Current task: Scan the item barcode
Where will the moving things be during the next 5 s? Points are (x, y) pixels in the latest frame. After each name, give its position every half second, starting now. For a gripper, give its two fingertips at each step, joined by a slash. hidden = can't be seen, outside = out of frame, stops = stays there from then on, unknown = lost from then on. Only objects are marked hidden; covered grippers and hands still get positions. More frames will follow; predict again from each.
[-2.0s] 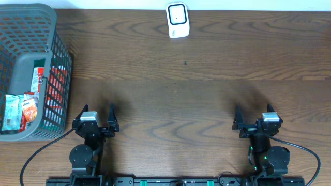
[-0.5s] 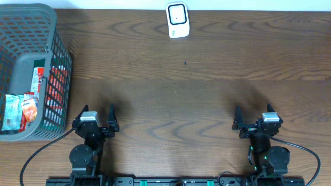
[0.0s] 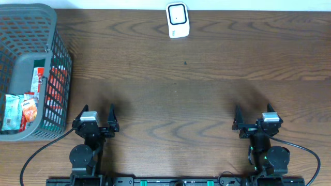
robot's left gripper: (85, 103)/(109, 104) (85, 103)/(109, 104) (85, 103)/(109, 104) (85, 103)/(109, 104) (85, 103)/(109, 104) (92, 104)/(116, 107) (50, 89)/(86, 94) (46, 39)/(82, 40) (13, 45)/(44, 33) outside outside/(8, 74)
robot's right gripper: (237, 106)/(265, 105) (237, 106)/(265, 105) (237, 106)/(265, 105) (237, 106)/(265, 105) (237, 106)/(265, 105) (238, 105)/(266, 103) (252, 93)/(286, 89) (239, 57)/(269, 54) (238, 60)/(265, 60) (248, 63)/(276, 66) (248, 63)/(276, 66)

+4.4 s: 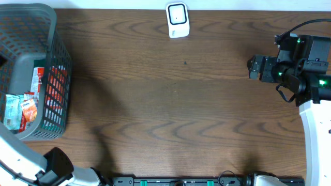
small orange and white packet: (30, 110) (30, 110) (30, 110) (30, 110) (30, 110) (30, 110) (29, 109) hidden (2, 69) (63, 46) (153, 64)
robot's left gripper: outside outside/(5, 71) (9, 97)/(22, 85) (21, 102)/(32, 91) (24, 105)/(35, 94) (25, 109)/(37, 98) (27, 106)/(33, 100) (15, 94)/(17, 92) outside (48, 33)/(50, 32) (169, 55)/(172, 55)

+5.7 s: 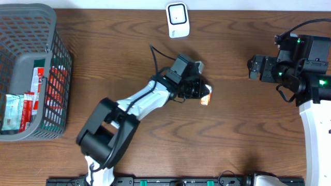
robot's left gripper: (210, 93)/(212, 93) (209, 97)/(217, 98) (208, 96)/(220, 97) (184, 63)/(199, 63) (60, 18)/(84, 9) outside/(10, 43) (1, 89)/(21, 70) (29, 92)/(45, 78) (41, 92)/(51, 82) (44, 90)/(52, 80) (54, 83)/(55, 82)

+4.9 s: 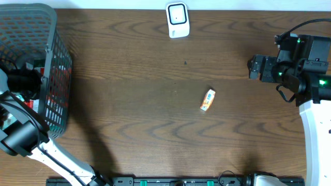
red snack bag: (49, 87) (27, 70) (63, 64) (112, 61) (156, 63) (178, 80) (182, 85) (182, 88) (183, 89) (188, 97) (190, 99)
robot's left gripper: (52, 86)/(54, 83) (41, 73)/(41, 72) outside (80, 36)/(82, 35) (161, 66)/(162, 66) (180, 82)/(182, 81) (183, 86)/(186, 85) (175, 85)/(191, 81) (170, 83)/(178, 83) (182, 92)/(187, 92) (182, 93)/(187, 92)

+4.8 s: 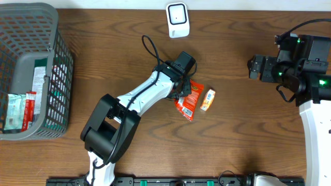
robot's left gripper: (181, 92)/(187, 92) (183, 93)/(188, 92) (188, 95)/(194, 93) (185, 94)/(197, 92) (181, 105)/(194, 104) (176, 103)/(190, 100) (193, 103)/(194, 103) (196, 109)/(196, 110) (198, 114)/(199, 114) (201, 116)/(201, 116) (199, 111)/(199, 111)

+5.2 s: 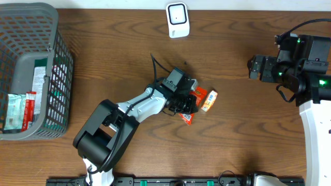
robot's left gripper: (199, 112)/(199, 112) (199, 100)/(200, 100) (191, 103)/(191, 104) (190, 110)/(191, 111) (191, 112)/(192, 112) (192, 112)/(192, 112) (193, 98)/(193, 99) (179, 109)/(180, 109) (177, 96)/(178, 96) (168, 105)/(168, 105) (176, 115)/(177, 115)

